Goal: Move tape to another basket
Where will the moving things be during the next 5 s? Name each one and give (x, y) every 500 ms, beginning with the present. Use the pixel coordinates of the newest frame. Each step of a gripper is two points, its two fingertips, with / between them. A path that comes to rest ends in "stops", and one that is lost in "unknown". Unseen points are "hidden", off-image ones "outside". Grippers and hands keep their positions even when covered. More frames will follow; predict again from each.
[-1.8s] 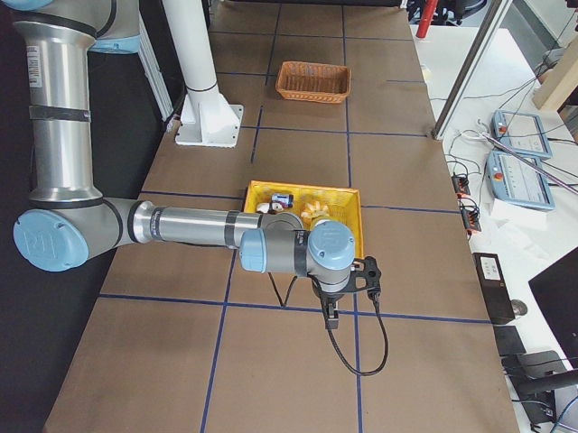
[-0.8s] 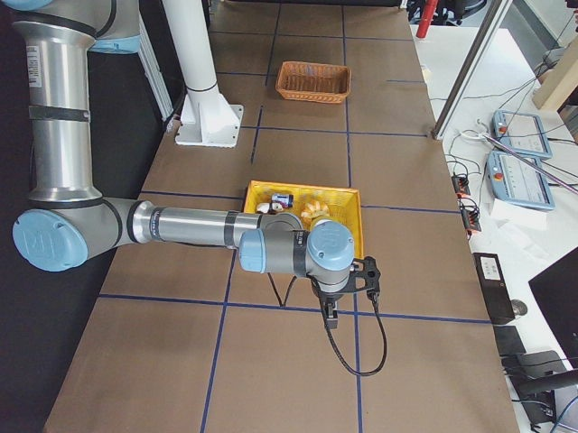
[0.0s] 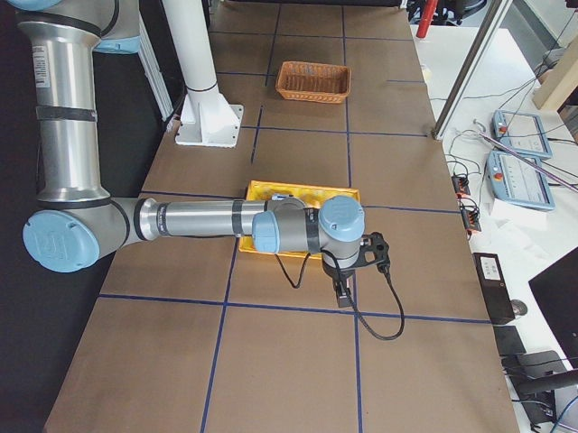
yellow tape roll: hidden hidden hidden (324, 235) (324, 235) (324, 235) (324, 235) (327, 233) (330, 231) (340, 209) (351, 181)
robot's right gripper: (335, 266)/(342, 298) (335, 235)/(342, 263) (333, 221)/(338, 247) (334, 223)/(339, 247) (332, 224)/(336, 246) (327, 229)/(331, 249) (327, 230)/(330, 250) (326, 236)/(329, 248) (329, 238)/(330, 243) (339, 222)/(340, 227) (351, 187)/(352, 192)

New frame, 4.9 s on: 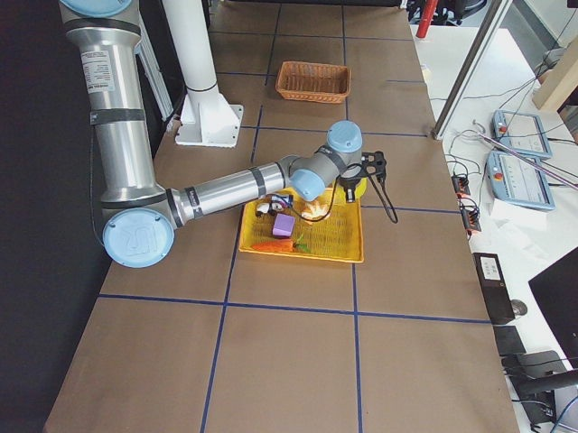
yellow tape roll: (351, 185) (345, 152) (338, 118) (331, 85) (324, 77) (317, 72) (309, 66) (297, 59) (288, 55) (280, 53) (276, 51)
robot's left gripper: outside outside outside (337, 8)/(338, 6) (336, 15)/(335, 11) (332, 24)/(333, 16) (328, 26)/(332, 11) (315, 36)/(320, 18) (308, 34)/(316, 12) (304, 33)/(312, 11) (294, 40)/(303, 19)
robot's right gripper: (350, 192)/(350, 197) (348, 155)/(348, 160) (337, 122)/(336, 127) (329, 95)/(328, 99) (321, 86)/(320, 90) (317, 84)/(316, 88) (309, 78)/(308, 82) (297, 69)/(296, 74) (285, 60)/(284, 64) (275, 58)/(275, 63) (276, 62)/(276, 67)

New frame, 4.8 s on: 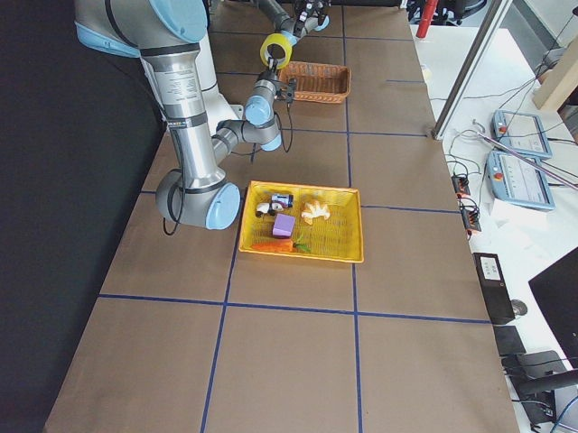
yellow tape roll: (275, 51) (277, 51) (278, 50) (279, 50) (279, 50) (279, 50) (279, 50) (279, 50) (279, 50) (279, 49) (285, 44)
robot's left gripper: (299, 37)/(308, 15) (287, 44)/(297, 24) (284, 46)/(294, 25) (282, 46)/(292, 25) (280, 48)/(290, 27) (279, 49)/(287, 30) (280, 48)/(286, 33) (282, 45)/(285, 38) (283, 44)/(285, 39) (283, 44)/(285, 39) (287, 38)/(289, 34)
robot's right gripper: (276, 62)/(275, 66) (277, 63)/(276, 67) (278, 62)/(277, 66) (279, 61)/(278, 65) (279, 61)/(279, 65) (279, 61)/(279, 65) (279, 60)/(279, 65) (279, 60)/(279, 65) (279, 55)/(278, 74) (279, 54)/(278, 76) (283, 56)/(282, 78)

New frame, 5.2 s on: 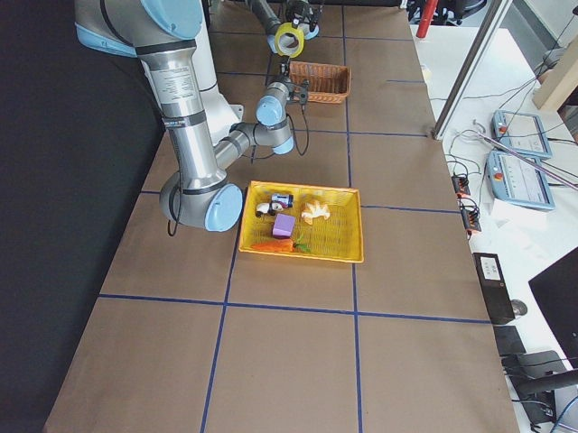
yellow tape roll: (289, 41) (313, 41) (321, 42) (321, 46) (320, 51) (317, 59) (314, 68) (311, 77) stops
robot's left gripper: (293, 35)/(295, 30) (318, 37)/(320, 33) (326, 44)/(327, 41) (329, 49)/(330, 49) (326, 51)/(326, 53) (313, 73)/(313, 75) (307, 84)/(307, 86) (307, 86)/(307, 89) (315, 77)/(314, 84) (331, 46)/(329, 57) (340, 14)/(337, 24)
robot's right gripper: (290, 60)/(289, 83) (316, 76)/(316, 100) (348, 105)/(347, 129) (360, 152)/(362, 172) (359, 186)/(368, 204) (362, 200)/(371, 222) (360, 204)/(369, 227) (360, 204)/(368, 227) (360, 203)/(368, 227) (357, 215)/(364, 240) (348, 238)/(355, 266)

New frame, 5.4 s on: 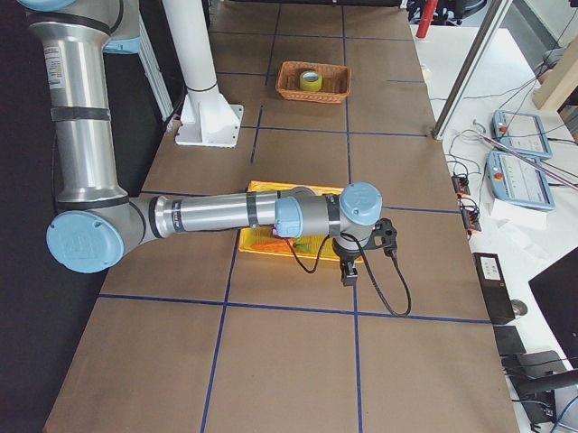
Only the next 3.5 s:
robot's left gripper: (337, 0)/(334, 9) outside stops
robot's right gripper: (340, 249)/(345, 279) (336, 253)/(340, 284) (333, 256)/(336, 287) (331, 258)/(334, 289) (331, 259)/(334, 291) (331, 262)/(333, 293) (320, 273)/(320, 306) (319, 277)/(319, 310)

